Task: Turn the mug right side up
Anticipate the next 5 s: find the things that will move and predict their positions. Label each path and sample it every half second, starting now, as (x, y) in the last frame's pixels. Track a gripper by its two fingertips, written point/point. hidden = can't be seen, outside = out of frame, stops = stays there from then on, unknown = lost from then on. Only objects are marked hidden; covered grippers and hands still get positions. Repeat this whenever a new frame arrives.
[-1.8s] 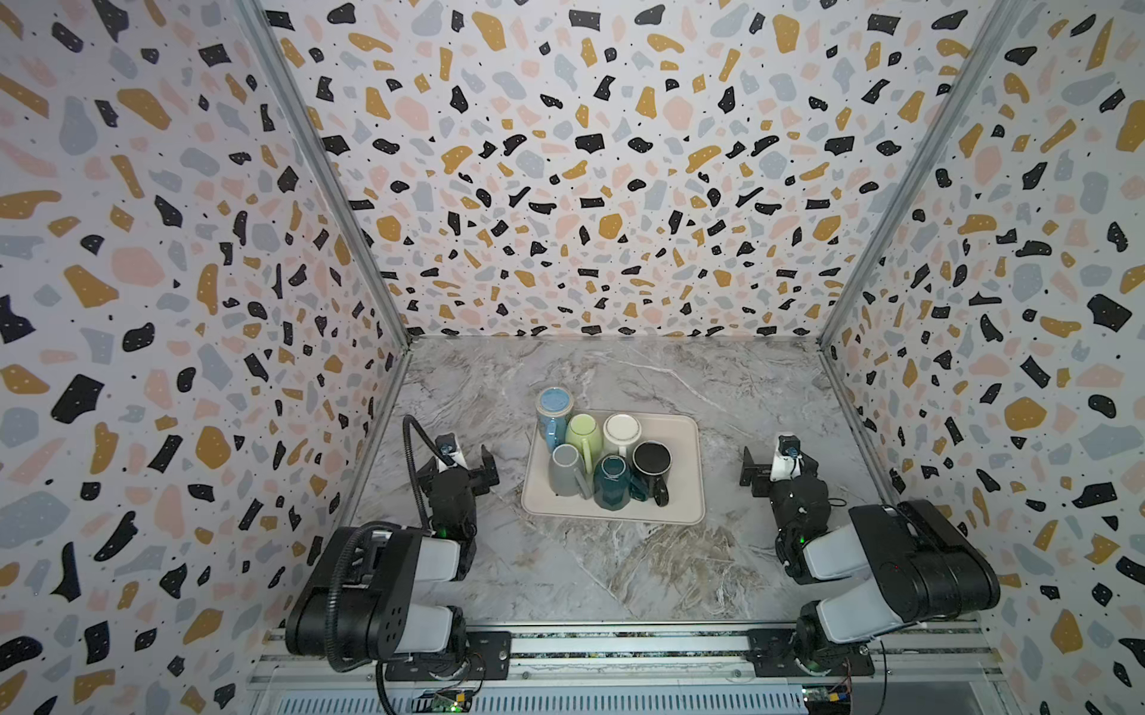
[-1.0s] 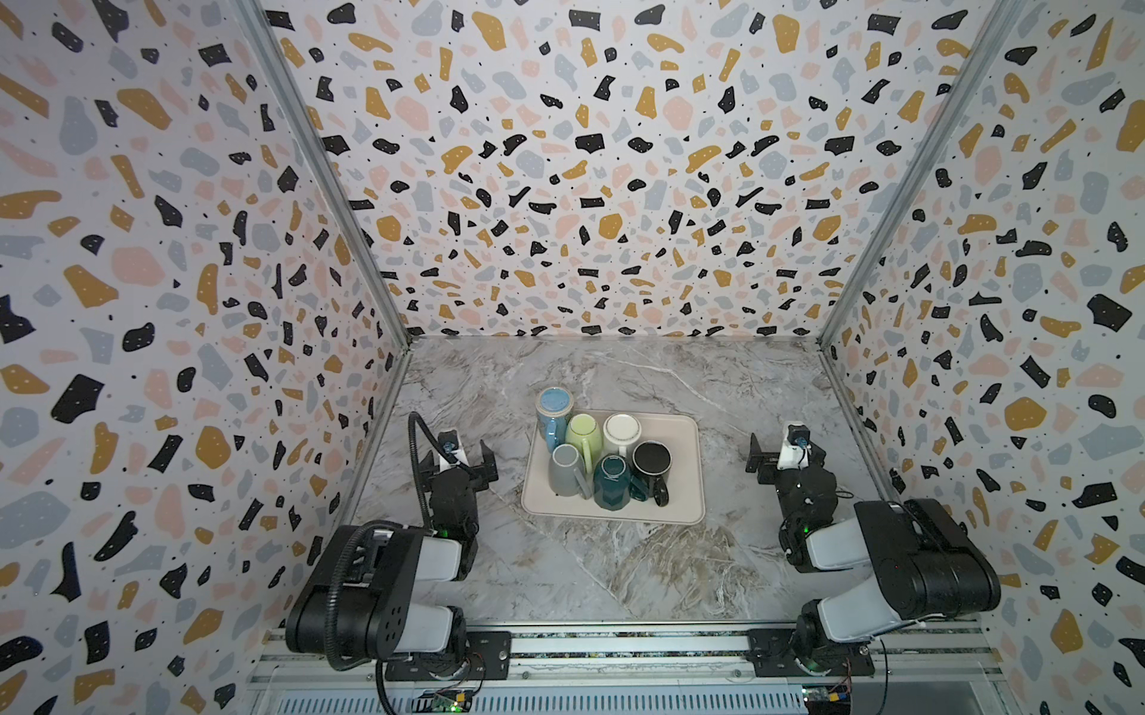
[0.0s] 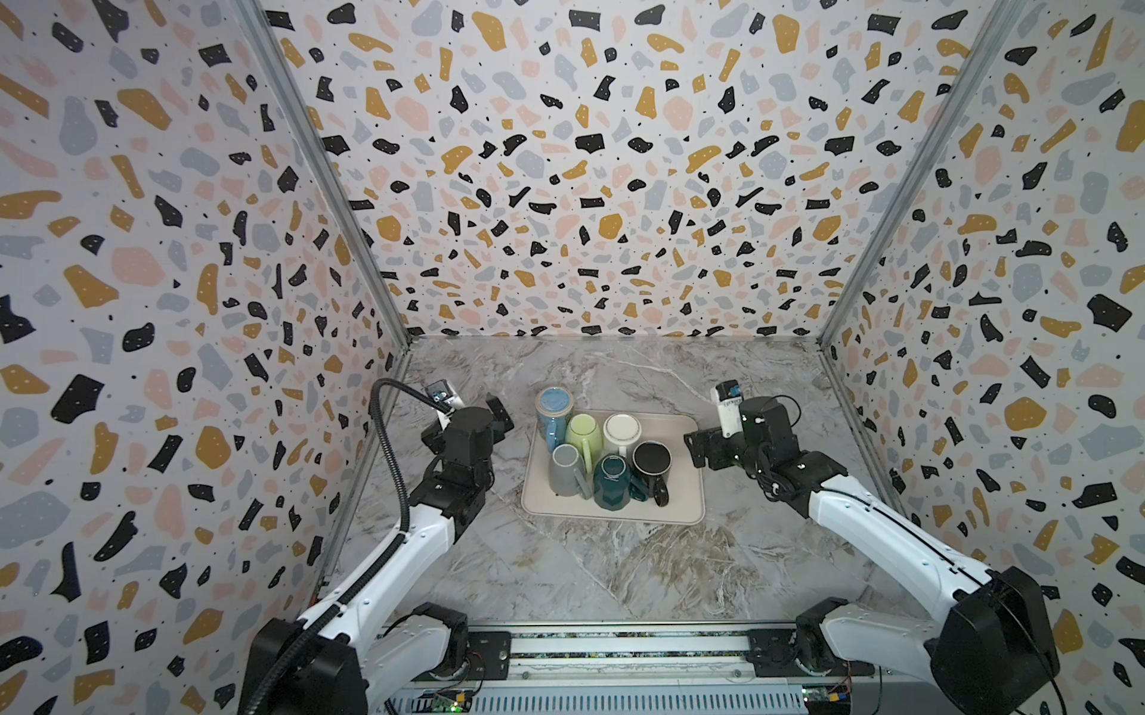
black mug: (653, 468) (653, 468) (653, 468) (653, 468) (653, 468) (654, 468) (658, 465) (656, 458) (651, 448) (643, 434) (632, 419)
robot's left gripper: (444, 419)/(490, 397) (478, 431)/(527, 420) (484, 451)/(532, 444) (491, 456)/(539, 451) (494, 460)/(542, 456) (494, 463)/(541, 459) (490, 463)/(538, 458) (498, 462)/(545, 458) (531, 439)/(572, 438) (566, 429)/(596, 427) (591, 426)/(613, 426)
robot's right gripper: (686, 437)/(726, 429) (668, 478)/(693, 469) (660, 493)/(677, 486) (659, 495)/(673, 490) (654, 486)/(668, 482) (662, 485)/(669, 482) (667, 483)/(674, 480) (666, 476)/(672, 473) (663, 474)/(668, 472) (657, 456)/(661, 455) (648, 438)/(650, 436)

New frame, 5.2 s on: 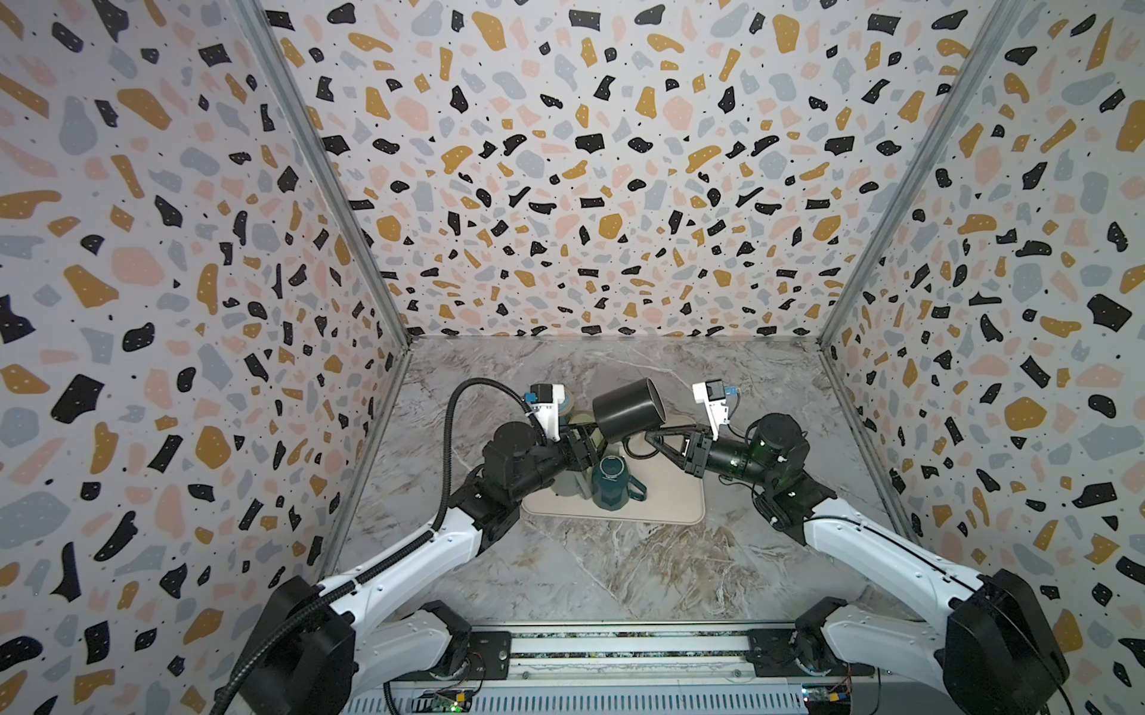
black mug: (628, 413) (626, 413) (627, 408) (628, 404) (629, 400) (630, 395) (633, 395) (635, 400) (634, 400) (616, 399) (592, 381)
robot's left gripper: (596, 426)/(616, 426) (583, 432)/(607, 432) (586, 440)/(608, 443) (612, 444)/(627, 447) (625, 435)/(637, 437) (637, 428)/(643, 429) (638, 427)/(641, 428) (632, 430)/(636, 430) (627, 429)/(632, 429) (606, 426)/(612, 426) (583, 407)/(590, 407)
robot's right gripper: (646, 435)/(647, 433) (644, 435)/(645, 434) (644, 430)/(646, 429) (644, 427)/(645, 426) (643, 427)/(644, 426) (643, 423)/(644, 422) (642, 424)/(643, 422) (640, 430)/(642, 428) (639, 438)/(643, 435) (645, 441)/(651, 435) (668, 441)/(682, 437)

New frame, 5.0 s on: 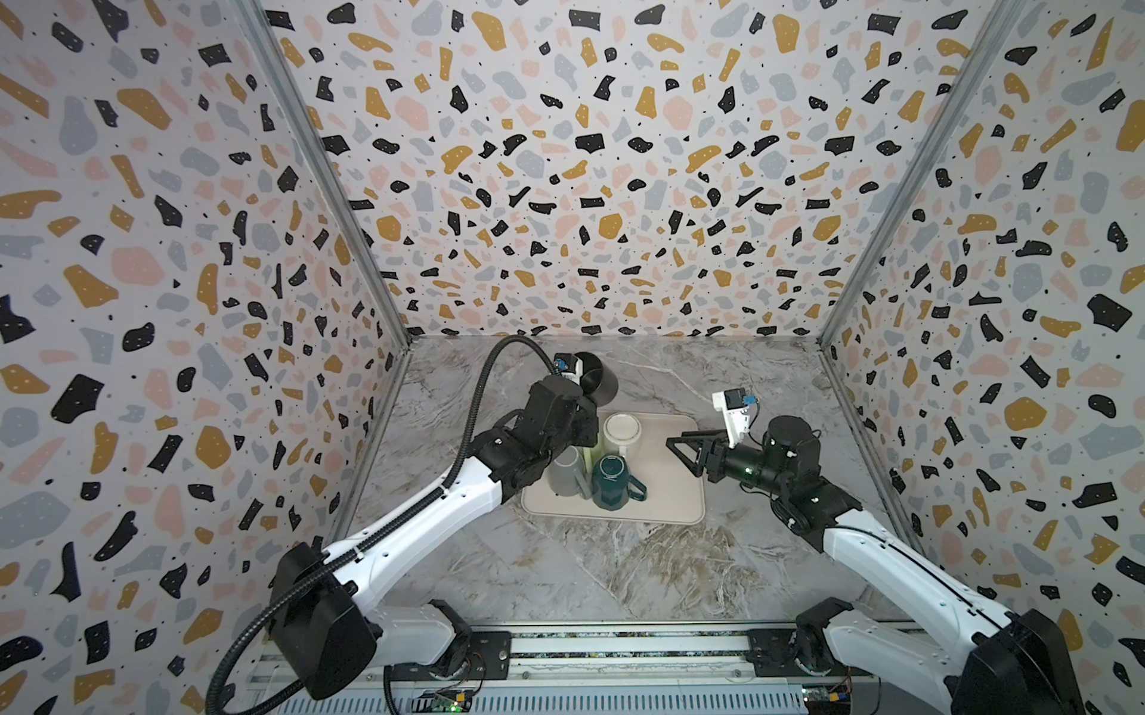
black mug: (592, 381) (544, 373) (512, 385) (487, 399) (486, 406) (485, 412) stops
robot's left gripper: (583, 407)/(590, 407) (542, 399)/(550, 399) (506, 402)/(512, 400) (483, 423)/(490, 421) (484, 426)/(491, 424) (468, 438)/(509, 426) (469, 452)/(515, 439) (520, 464)/(565, 465) (517, 467)/(564, 469) stops
robot's right gripper: (668, 441)/(682, 437) (691, 452)/(713, 448) (691, 467)/(715, 464) (692, 477)/(715, 473) (692, 482)/(716, 478) (690, 489)/(714, 486) (648, 497)/(673, 487) (630, 496)/(656, 479) (627, 491)/(652, 473) (620, 495)/(643, 476) (618, 494)/(636, 478)

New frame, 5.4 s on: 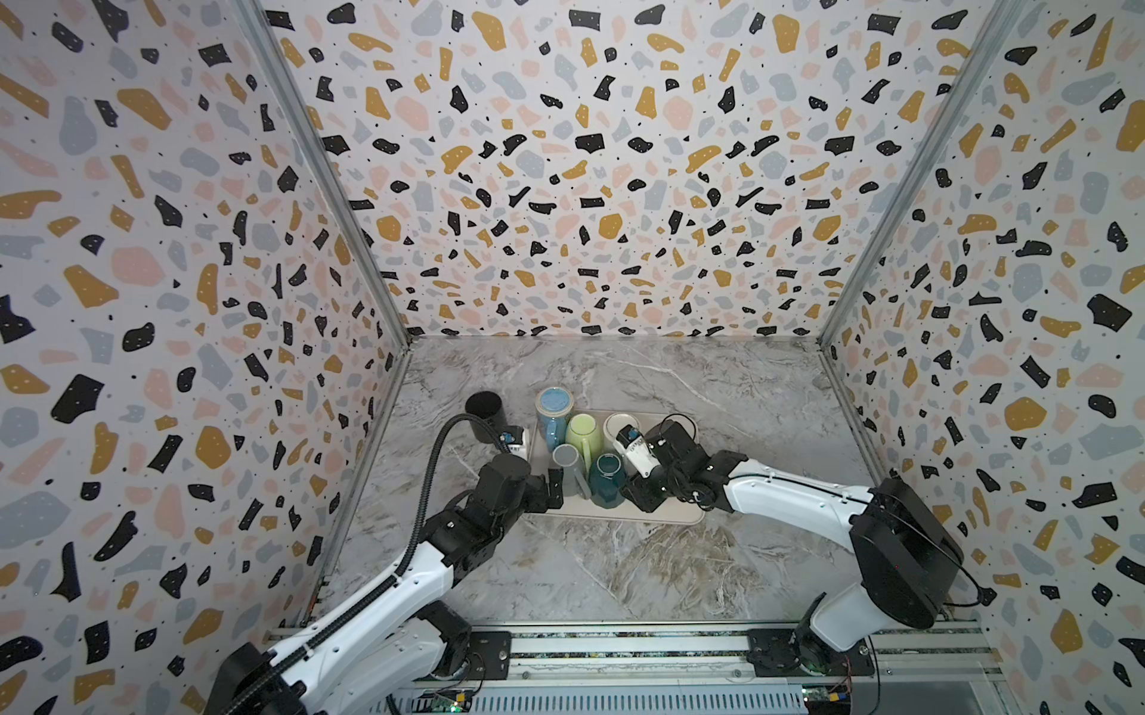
dark teal mug: (610, 481) (610, 480) (610, 480) (610, 479) (611, 477) (616, 476) (627, 476) (634, 467) (636, 457) (645, 440) (652, 439)
robot's left gripper: (514, 470)/(561, 471) (514, 470)/(561, 471) (514, 473)/(560, 474) (514, 474)/(560, 475) (513, 479)/(559, 480) (513, 480)/(559, 481) (516, 481)/(561, 482) (527, 471)/(571, 469) (543, 462)/(586, 461) (561, 457)/(601, 457) (572, 453)/(611, 452)
robot's right gripper: (620, 494)/(634, 482) (624, 499)/(635, 490) (625, 498)/(634, 490) (624, 494)/(632, 488) (627, 492)/(633, 487) (630, 491)/(636, 486) (643, 498)/(649, 495) (649, 489)/(655, 486) (649, 478)/(655, 476) (656, 460)/(662, 458) (663, 464)/(668, 461)

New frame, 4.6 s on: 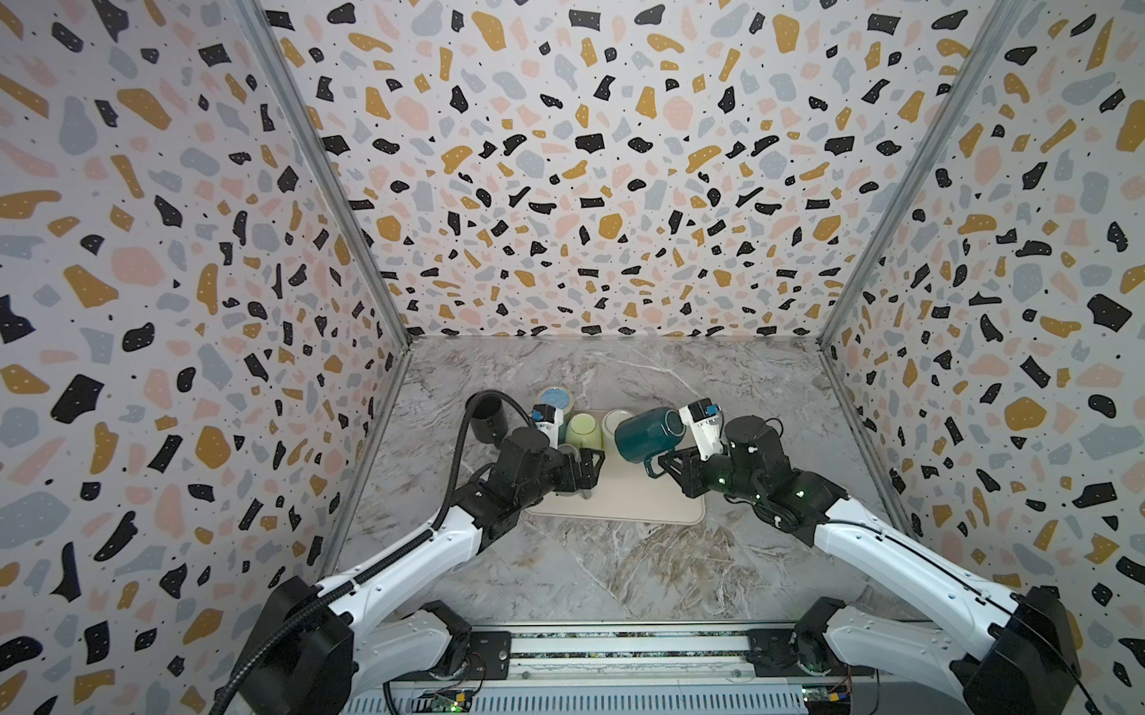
dark teal mug: (648, 436) (653, 440) (656, 437) (658, 427) (657, 418) (661, 418) (666, 428) (659, 434) (660, 432) (663, 411) (660, 387)
robot's left gripper: (563, 456)/(603, 456) (575, 452)/(612, 451) (587, 447)/(621, 444) (595, 441)/(626, 439) (610, 440)/(635, 437) (623, 437)/(643, 435) (628, 440)/(647, 437) (626, 442)/(646, 440) (625, 442)/(646, 441) (616, 424)/(644, 429) (598, 407)/(634, 430)
robot's right gripper: (658, 460)/(664, 458) (663, 465)/(668, 463) (663, 463)/(668, 461) (664, 454)/(668, 452) (660, 448)/(664, 445) (657, 443)/(661, 440) (652, 442)/(653, 442) (650, 443)/(651, 443) (650, 442)/(652, 442) (656, 426)/(657, 426) (651, 389)/(652, 390)

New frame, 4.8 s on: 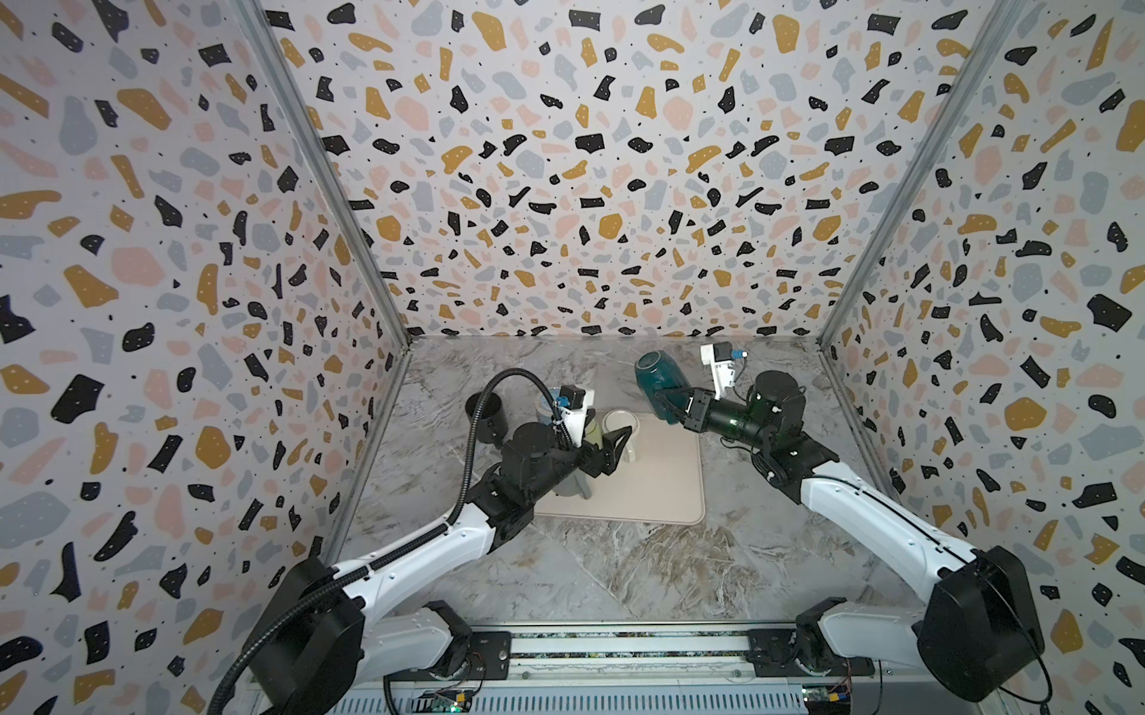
dark teal mug: (664, 386) (655, 388) (657, 379) (657, 375) (658, 373) (658, 373) (660, 377) (659, 376) (691, 411) (744, 402) (784, 388)
robot's left gripper: (596, 412)/(630, 430) (611, 413)/(646, 441) (624, 406)/(661, 434) (619, 393)/(661, 414) (622, 390)/(665, 410) (626, 384)/(664, 400) (632, 386)/(661, 400) (637, 386)/(658, 397) (642, 379)/(651, 382) (631, 377)/(646, 380) (596, 366)/(640, 368)
robot's right gripper: (656, 393)/(657, 393) (651, 390)/(651, 391) (654, 380)/(655, 381) (658, 374)/(659, 375) (660, 368)/(660, 370) (661, 371)/(661, 372) (661, 374)/(661, 376) (661, 373)/(661, 375) (660, 373)/(659, 378) (685, 357)/(689, 363) (735, 344)/(756, 355)

